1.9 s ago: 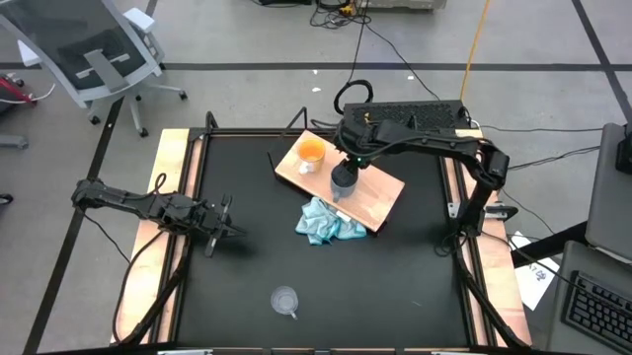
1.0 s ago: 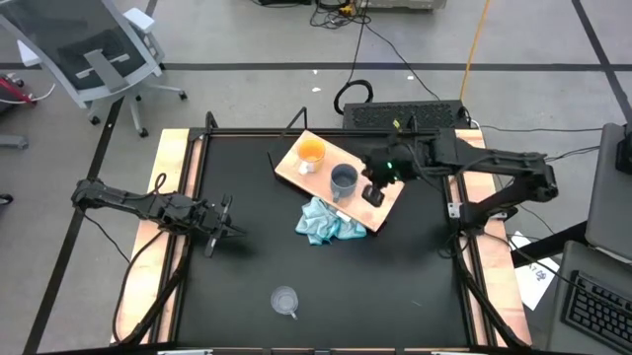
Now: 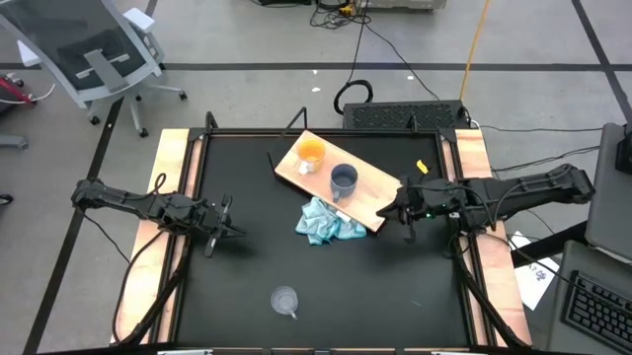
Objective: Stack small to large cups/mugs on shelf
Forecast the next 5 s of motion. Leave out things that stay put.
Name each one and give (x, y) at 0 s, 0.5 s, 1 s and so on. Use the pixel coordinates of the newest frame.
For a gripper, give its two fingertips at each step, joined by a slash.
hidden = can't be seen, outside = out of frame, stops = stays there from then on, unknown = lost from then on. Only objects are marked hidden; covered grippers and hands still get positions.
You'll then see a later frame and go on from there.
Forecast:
left gripper: (247, 234)/(247, 232) (247, 234)/(247, 232) (247, 234)/(247, 232) (247, 234)/(247, 232) (247, 234)/(247, 232) (247, 234)/(247, 232) (247, 234)/(247, 232) (247, 235)/(247, 233) (249, 249)/(250, 248) stops
right gripper: (376, 212)/(379, 216) (372, 220)/(375, 223) (378, 226)/(379, 229) (386, 238)/(387, 241) (395, 248)/(396, 250) (403, 256)/(404, 258) stops

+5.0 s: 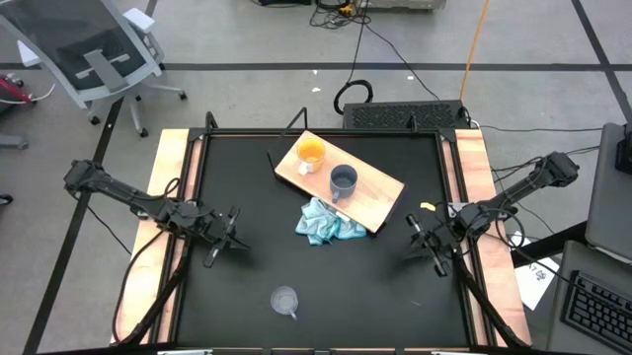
left gripper: (250, 249)/(251, 248) (248, 256)/(249, 254) (245, 268)/(246, 266) (252, 286)/(254, 284) (269, 287)/(272, 285) (275, 291)/(281, 290) (274, 294)/(285, 296) (272, 296)/(287, 301) (271, 299)/(287, 302) (270, 301)/(285, 303) (271, 302)/(279, 303)

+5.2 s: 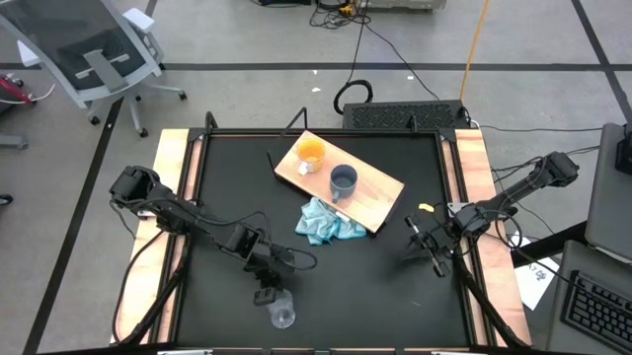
clear plastic cup with handle: (281, 310) (287, 307) (307, 296) (321, 280) (329, 259) (327, 276) stops
left gripper: (272, 302)/(276, 303) (276, 301)/(280, 301) (299, 292)/(303, 294) (315, 277)/(320, 279) (325, 254)/(329, 257) (323, 271)/(327, 274) (316, 273)/(323, 277) (312, 273)/(325, 279) (310, 275)/(324, 281) (276, 269)/(288, 272) (234, 260)/(243, 260)
right gripper: (401, 258)/(402, 260) (401, 258)/(402, 260) (401, 258)/(402, 260) (401, 258)/(402, 260) (401, 258)/(402, 260) (401, 254)/(403, 260) (403, 243)/(410, 263) stops

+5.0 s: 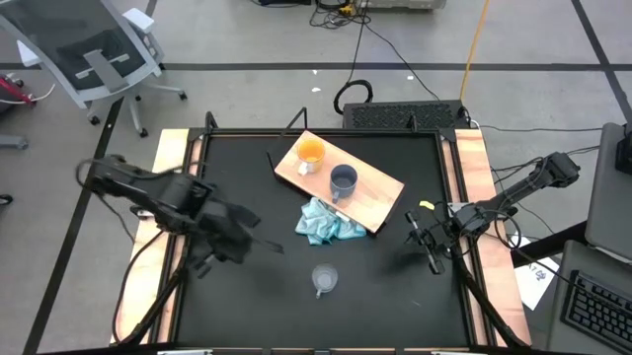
left gripper: (234, 260)/(243, 260) (235, 261)/(242, 258) (246, 254)/(253, 249) (256, 245)/(260, 240) stops
right gripper: (404, 243)/(412, 263) (401, 243)/(409, 264) (384, 246)/(393, 266) (354, 251)/(363, 269) (325, 261)/(337, 273) (324, 275)/(341, 276) (323, 275)/(339, 279) (322, 275)/(337, 281) (318, 273)/(333, 281) (314, 270)/(329, 281) (312, 275)/(328, 285)

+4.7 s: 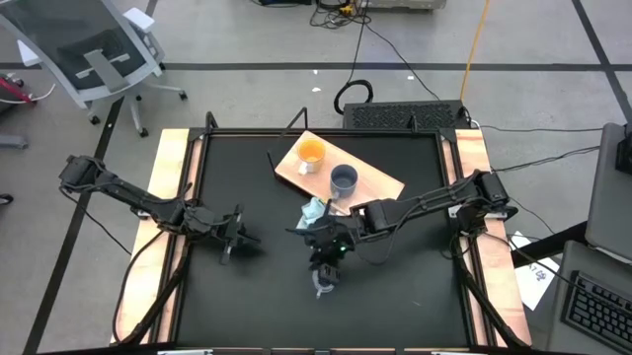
right gripper: (312, 269)/(328, 281) (312, 279)/(328, 288) (314, 285)/(331, 291) (323, 281)/(341, 284) (324, 279)/(342, 279) (324, 280)/(342, 278) (324, 281)/(342, 279) (324, 281)/(342, 279) (325, 280)/(340, 279) stops

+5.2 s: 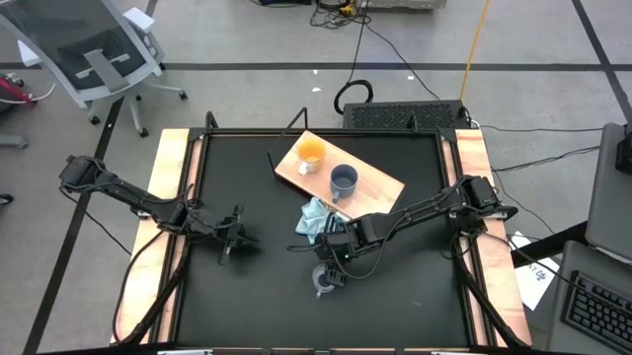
clear plastic cup with handle: (325, 279) (325, 278) (326, 278) (326, 275) (328, 267) (331, 258) (339, 245) (347, 232) (358, 215) stops
left gripper: (257, 245)/(260, 241) (257, 245)/(260, 241) (257, 245)/(260, 241) (257, 245)/(260, 241) (257, 246)/(260, 241) (257, 247)/(260, 241) (257, 247)/(260, 241) (257, 246)/(260, 241) (257, 246)/(260, 241) (258, 240)/(260, 234) (253, 232)/(255, 227)
right gripper: (330, 278)/(335, 279) (330, 277)/(335, 278) (331, 277)/(335, 278) (331, 274)/(335, 275) (333, 266)/(337, 267) (335, 257)/(339, 258) (343, 244)/(347, 245) (351, 231)/(355, 233) (362, 213)/(366, 215) stops

